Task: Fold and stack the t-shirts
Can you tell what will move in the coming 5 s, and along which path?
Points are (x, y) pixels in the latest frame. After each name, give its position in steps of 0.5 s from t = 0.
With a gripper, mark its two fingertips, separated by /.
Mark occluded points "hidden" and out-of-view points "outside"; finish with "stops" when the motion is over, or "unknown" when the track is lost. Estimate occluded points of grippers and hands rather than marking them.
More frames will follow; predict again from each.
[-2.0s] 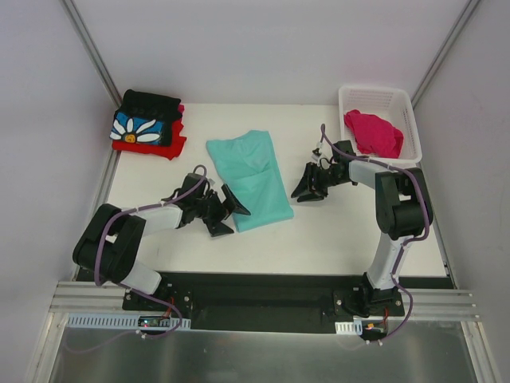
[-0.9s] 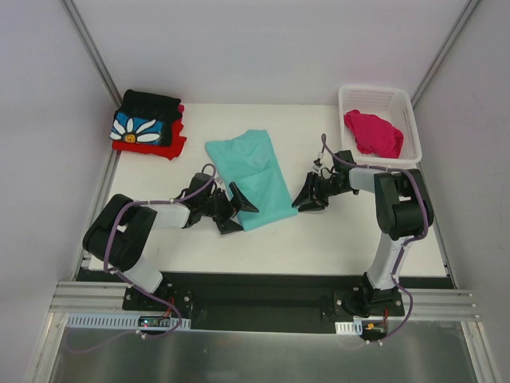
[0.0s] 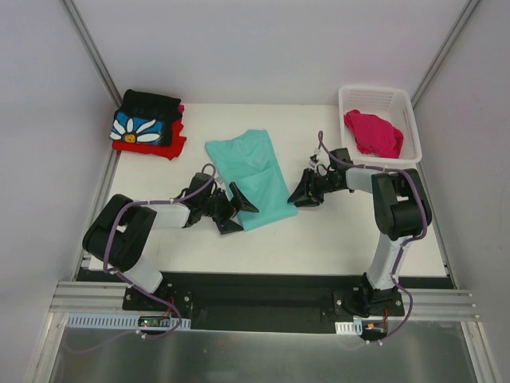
robot's left gripper: (243, 227)/(257, 210) (243, 227)/(257, 210) (242, 227)/(257, 210) (243, 229)/(258, 212) (240, 234)/(255, 216) (247, 230)/(258, 212) (249, 228)/(256, 208) (235, 230)/(246, 210) (243, 226)/(249, 214) (246, 225)/(248, 223) (248, 227)/(249, 226)
robot's right gripper: (288, 201)/(293, 204) (288, 205)/(292, 208) (289, 210)/(293, 212) (289, 207)/(289, 207) (286, 192)/(286, 192) (286, 198)/(286, 198) (285, 197)/(286, 198) (285, 196)/(285, 196) (284, 196)/(284, 196) (284, 196)/(284, 196) (285, 202)/(285, 202)

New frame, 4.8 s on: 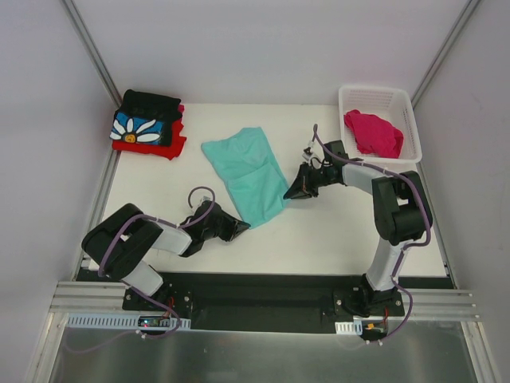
teal t-shirt: (249, 176) (253, 187) (260, 197) (265, 206) (266, 206) (265, 200) (266, 200) (267, 200) (268, 201) (268, 213) (267, 205)
robot's left gripper: (248, 226)/(248, 225) (245, 231)/(245, 231) (233, 242)/(233, 241) (235, 235)/(235, 234) (234, 221)/(234, 220) (228, 192)/(228, 191) (233, 191)/(233, 191) (233, 191)/(233, 190) (232, 209)/(232, 208) (235, 206)/(236, 205) (240, 173)/(240, 172)
robot's right gripper: (284, 197)/(284, 197) (286, 215)/(286, 215) (293, 228)/(293, 228) (299, 227)/(299, 227) (294, 214)/(294, 214) (293, 183)/(293, 183) (296, 183)/(296, 183) (297, 189)/(297, 189) (301, 209)/(301, 209) (299, 215)/(299, 215) (301, 173)/(301, 173)

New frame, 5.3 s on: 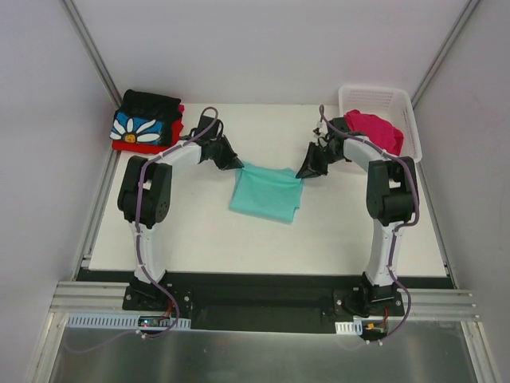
robot's left gripper: (242, 165)/(242, 165) (242, 161)/(243, 160) (228, 162)/(248, 150) (230, 156)/(250, 144) (241, 155)/(258, 143) (239, 162)/(256, 149) (236, 171)/(254, 158) (236, 171)/(253, 158) (242, 195)/(259, 182) (243, 206)/(261, 194) (240, 206)/(259, 195)
robot's right gripper: (297, 177)/(298, 177) (295, 176)/(296, 177) (292, 171)/(299, 173) (280, 165)/(287, 165) (278, 166)/(282, 166) (295, 166)/(300, 168) (289, 162)/(294, 163) (285, 170)/(290, 171) (278, 180)/(283, 182) (272, 174)/(276, 176) (275, 163)/(280, 166)

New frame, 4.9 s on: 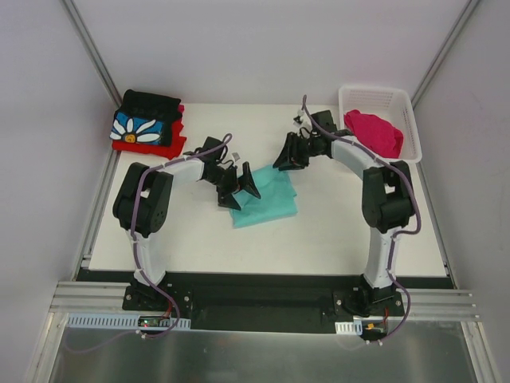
robot's left gripper: (242, 207)/(260, 196) (226, 174)/(245, 161) (227, 172)/(246, 160) (232, 175)/(251, 161) (241, 171)/(259, 158) (246, 179)/(264, 167) (233, 186)/(252, 173) (232, 185)/(251, 173) (227, 185)/(246, 173) (197, 154)/(222, 147) (155, 147)/(180, 139)
robot's right gripper: (274, 166)/(279, 168) (281, 185)/(287, 187) (280, 192)/(285, 194) (279, 197)/(284, 199) (279, 196)/(284, 198) (282, 190)/(287, 191) (282, 194)/(288, 195) (275, 210)/(281, 211) (284, 209)/(289, 211) (281, 190)/(288, 191) (279, 208)/(287, 208)

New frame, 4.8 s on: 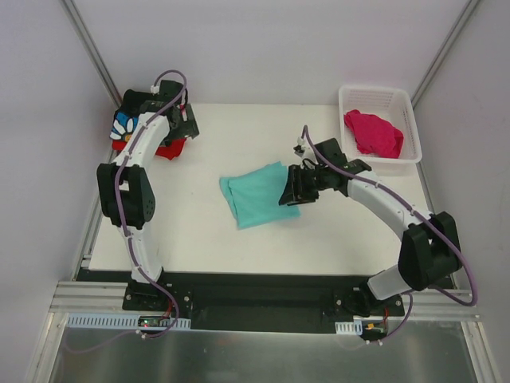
stack of folded black daisy-print and red t-shirts: (148, 124) (148, 124) (148, 124) (148, 124) (148, 124) (148, 124) (148, 124) (151, 126) (153, 128) (154, 129) (155, 143)
robot's left gripper: (164, 144)/(191, 137) (151, 144)/(175, 134) (144, 135)/(168, 126) (137, 107)/(160, 98) (132, 115)/(153, 105) (131, 116)/(151, 103) (135, 119)/(154, 106) (138, 121)/(152, 105) (145, 120)/(158, 102) (150, 128)/(161, 108) (150, 143)/(161, 122)
robot's right gripper: (280, 203)/(287, 203) (278, 219)/(285, 219) (270, 225)/(277, 224) (266, 235)/(273, 233) (259, 233)/(266, 232) (259, 227)/(266, 225) (263, 227)/(271, 225) stops

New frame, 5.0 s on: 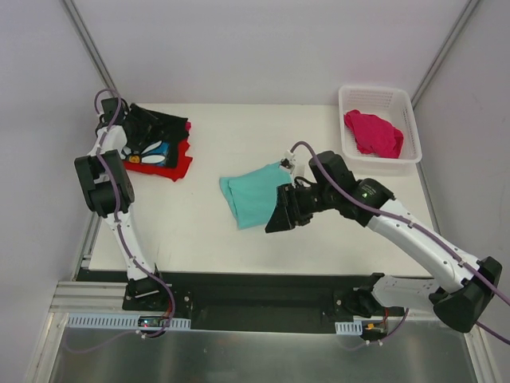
stack of folded black daisy-print and red t-shirts: (155, 144) (164, 181) (169, 187) stops
robot's left gripper: (150, 144)/(161, 124) (160, 182)/(173, 160) (158, 204)/(175, 181) (161, 189)/(186, 174) (175, 201)/(200, 189) (215, 196)/(235, 183) (215, 203)/(233, 187) (230, 199)/(245, 183) (233, 200)/(247, 183) (235, 202)/(249, 186) (235, 203)/(249, 186)
robot's right gripper: (266, 230)/(274, 226) (270, 234)/(278, 229) (273, 239)/(281, 234) (273, 221)/(284, 221) (278, 201)/(288, 205) (285, 173)/(293, 179) (291, 167)/(298, 174) (294, 163)/(301, 171) (295, 166)/(302, 175) (297, 171)/(302, 180) (292, 176)/(297, 184)

